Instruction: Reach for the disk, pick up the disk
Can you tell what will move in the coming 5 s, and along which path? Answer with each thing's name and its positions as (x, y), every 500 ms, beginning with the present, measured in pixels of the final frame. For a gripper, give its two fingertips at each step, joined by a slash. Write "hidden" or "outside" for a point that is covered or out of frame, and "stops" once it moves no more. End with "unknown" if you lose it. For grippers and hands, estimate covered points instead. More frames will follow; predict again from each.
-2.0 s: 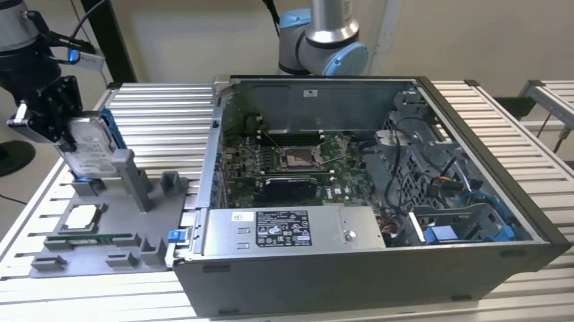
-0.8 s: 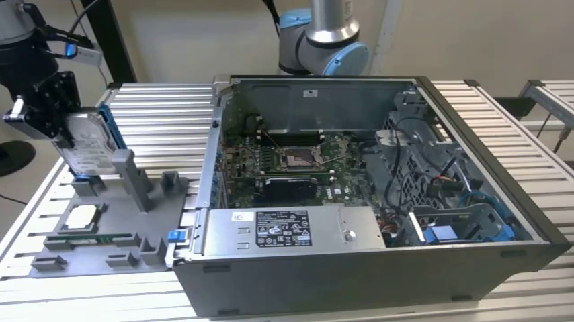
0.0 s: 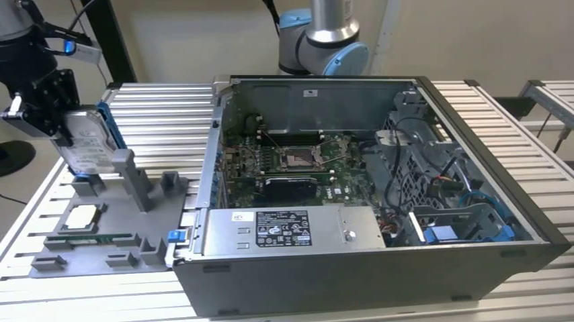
hard disk in blue caddy: (90, 140) (89, 138) (88, 136) (87, 133) (85, 130) (84, 128) (83, 125) (82, 123) (80, 120) (79, 118) (78, 115)
gripper: (74, 141)/(74, 141) (72, 139)/(72, 139) (71, 136)/(71, 136) (69, 133)/(69, 133) (67, 131)/(67, 131) (65, 128)/(65, 128) (64, 125)/(64, 125) (62, 123)/(62, 123) (61, 120)/(61, 120) (59, 118)/(59, 118) (58, 116)/(58, 116)

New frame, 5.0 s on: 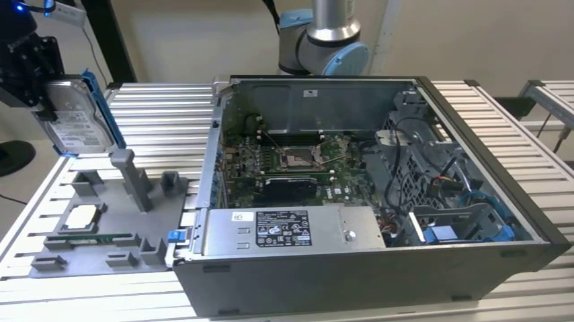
hard disk in blue caddy: (78, 115) (77, 113) (75, 110) (74, 108) (72, 105) (71, 102) (69, 99) (68, 96) (66, 92) (64, 89) (62, 85)
gripper: (58, 116)/(58, 116) (57, 114)/(57, 114) (56, 112)/(56, 112) (54, 109)/(54, 109) (52, 106)/(52, 106) (50, 103)/(50, 103) (48, 100)/(48, 100) (46, 97)/(46, 97) (44, 93)/(44, 93) (42, 89)/(42, 89) (40, 86)/(40, 86)

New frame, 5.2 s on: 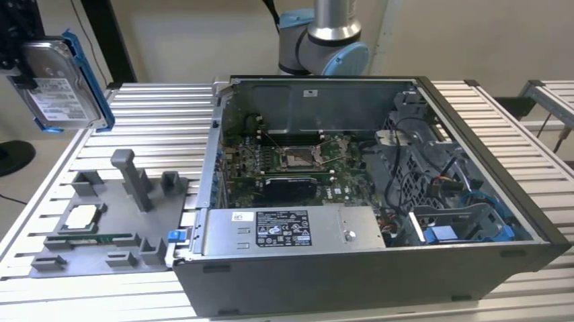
hard disk in blue caddy: (61, 84) (58, 79) (56, 75) (54, 71) (52, 66) (50, 62) (47, 57) (45, 53) (43, 49) (40, 46) (38, 42)
gripper: (39, 84)/(39, 84) (36, 80)/(36, 80) (34, 76)/(34, 76) (31, 72)/(31, 72) (29, 68)/(29, 68) (26, 63)/(26, 63) (23, 59)/(23, 59) (21, 54)/(21, 54) (18, 51)/(18, 51) (16, 47)/(16, 47) (13, 42)/(13, 42)

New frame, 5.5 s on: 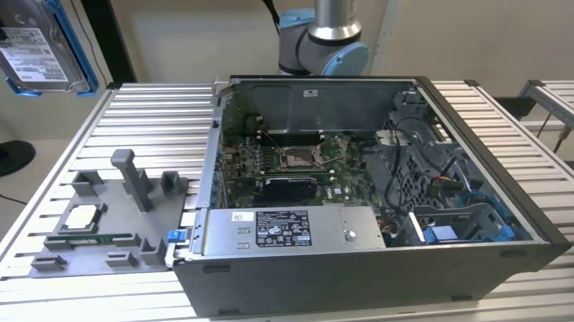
hard disk in blue caddy: (36, 38) (35, 36) (37, 36) (42, 36) (48, 36) (57, 36) (65, 36) (74, 36) (83, 36) (92, 36) (101, 36)
gripper: (10, 38)/(10, 38) (9, 36)/(9, 36) (12, 35)/(12, 35) (18, 35)/(18, 35) (26, 35)/(26, 35) (34, 35)/(34, 35) (44, 35)/(44, 35) (54, 35)/(54, 35) (65, 35)/(65, 35) (75, 35)/(75, 35) (85, 35)/(85, 35)

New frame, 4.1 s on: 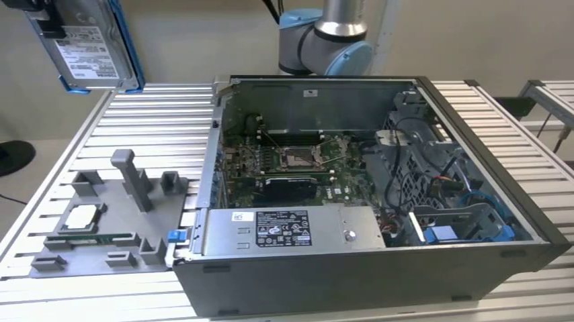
hard disk in blue caddy: (84, 36) (94, 36) (103, 36) (113, 36) (123, 36) (133, 36) (143, 36) (153, 36) (163, 36) (174, 36) (184, 36)
gripper: (67, 35)/(67, 35) (77, 35)/(77, 35) (87, 35)/(87, 35) (98, 35)/(98, 35) (108, 35)/(108, 35) (118, 35)/(118, 35) (128, 35)/(128, 35) (139, 35)/(139, 35) (149, 35)/(149, 35) (160, 35)/(160, 35) (171, 35)/(171, 35)

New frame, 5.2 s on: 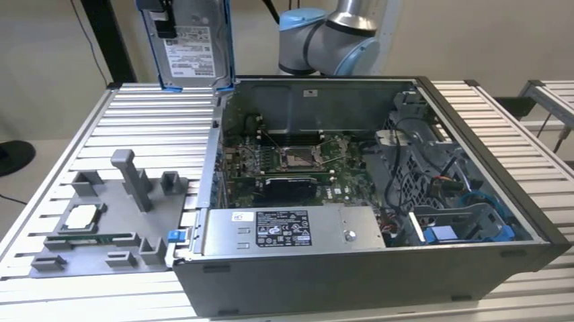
hard disk in blue caddy: (188, 36) (200, 36) (212, 36) (224, 36) (236, 36) (248, 36) (259, 36) (270, 36) (282, 36) (295, 36) (304, 36)
gripper: (175, 35)/(175, 35) (187, 35)/(187, 35) (199, 35)/(199, 35) (211, 35)/(211, 35) (223, 35)/(223, 35) (235, 35)/(235, 35) (246, 35)/(246, 35) (257, 35)/(257, 35) (268, 35)/(268, 35) (279, 35)/(279, 35) (290, 35)/(290, 35)

